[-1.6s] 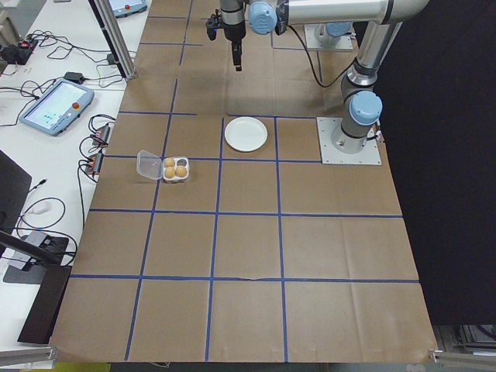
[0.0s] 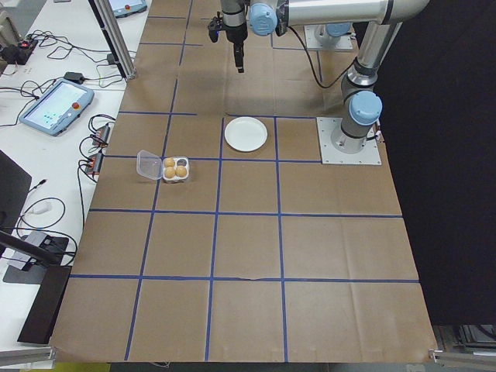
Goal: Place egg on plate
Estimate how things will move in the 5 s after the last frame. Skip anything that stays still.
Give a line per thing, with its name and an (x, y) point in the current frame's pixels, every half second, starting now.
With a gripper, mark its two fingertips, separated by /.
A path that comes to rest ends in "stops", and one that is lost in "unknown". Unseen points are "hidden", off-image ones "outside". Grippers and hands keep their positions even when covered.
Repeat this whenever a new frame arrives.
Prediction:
robot's left gripper: (241, 73)/(241, 58) (234, 88)/(235, 73) (209, 135)/(211, 119) (192, 165)/(192, 148) (184, 175)/(184, 158) (179, 178)/(178, 162) (179, 180)/(179, 165) (180, 178)/(179, 168) (181, 175)/(181, 171) stops

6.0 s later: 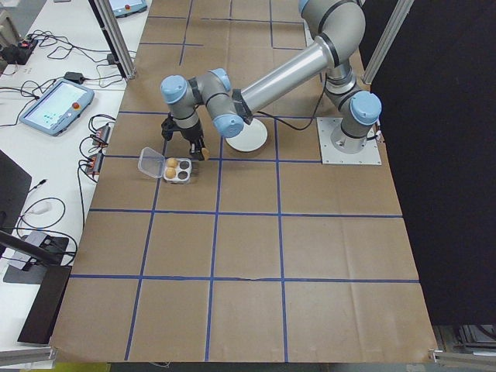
brown egg: (204, 153) (219, 148) (234, 143) (243, 140) stops
robot's left gripper: (203, 155)/(203, 155) (238, 138)/(238, 132) (245, 137)/(244, 120) (226, 136)/(227, 119) (196, 149)/(207, 132) (185, 164)/(198, 148) (165, 172)/(186, 161) (159, 173)/(180, 167) (156, 175)/(177, 170) (162, 176)/(176, 173) (168, 175)/(170, 175)

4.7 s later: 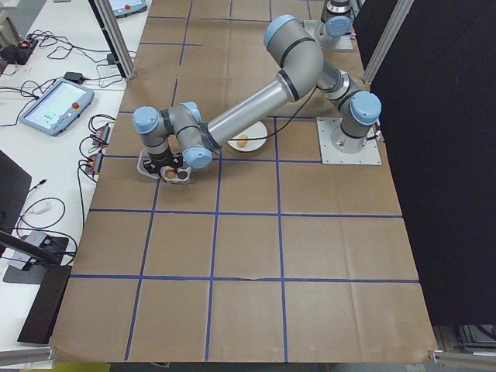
brown egg: (171, 173) (172, 167) (174, 161) (190, 151) (212, 141) (234, 131) hidden hidden hidden hidden hidden
robot's left gripper: (164, 176)/(174, 174) (169, 174)/(169, 174) (170, 164)/(170, 164) (198, 138)/(198, 138) (228, 127)/(233, 122) (230, 131)/(243, 118) (221, 131)/(234, 117) (203, 147)/(211, 131) (176, 166)/(181, 148) (171, 171)/(175, 154) (170, 171)/(174, 155)

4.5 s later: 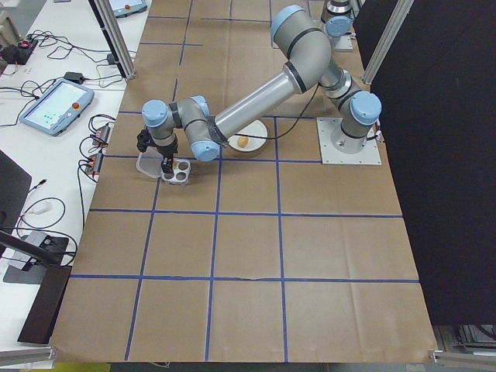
brown egg: (171, 164) (171, 164) (171, 163) (174, 157) (176, 151) (179, 145) (207, 135) (232, 127) stops
robot's left gripper: (171, 172)/(175, 154) (170, 171)/(173, 155) (170, 171)/(173, 156) (171, 168)/(172, 162) (171, 163)/(171, 163) (182, 150)/(182, 150) (225, 134)/(225, 133) (245, 134)/(243, 117) (246, 128)/(245, 111) (256, 104)/(256, 87) (260, 84)/(261, 68)

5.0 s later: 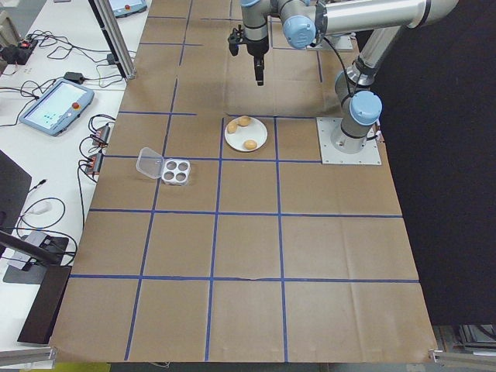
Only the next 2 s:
robot's left gripper: (261, 85)/(261, 69) (257, 64)/(258, 49) (253, 55)/(255, 40) (250, 57)/(252, 42) (249, 62)/(251, 46)

